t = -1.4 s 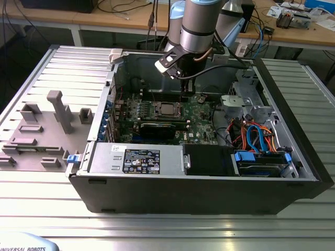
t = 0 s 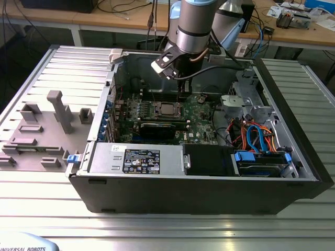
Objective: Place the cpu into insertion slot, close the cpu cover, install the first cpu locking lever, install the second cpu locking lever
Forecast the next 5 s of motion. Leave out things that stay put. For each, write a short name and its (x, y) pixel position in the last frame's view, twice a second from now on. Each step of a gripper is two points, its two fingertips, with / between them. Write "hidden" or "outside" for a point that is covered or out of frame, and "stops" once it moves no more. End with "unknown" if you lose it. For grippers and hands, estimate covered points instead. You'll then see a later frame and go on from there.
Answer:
metal CPU locking lever: (177, 107) (174, 109) (171, 111) (168, 112) stops
gripper: (181, 102)/(181, 102) (176, 103)/(176, 103) (167, 106)/(167, 106) (161, 107)/(161, 107) stops

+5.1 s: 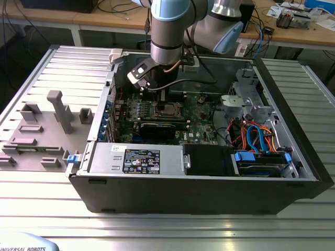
gripper: (160, 109)/(160, 109) (161, 109)/(161, 108) (165, 109)/(165, 109) (168, 109)/(168, 109) (168, 109)/(168, 109) (168, 109)/(168, 108) (168, 108)/(168, 108) (168, 107)/(168, 106) (168, 106)/(168, 105) stops

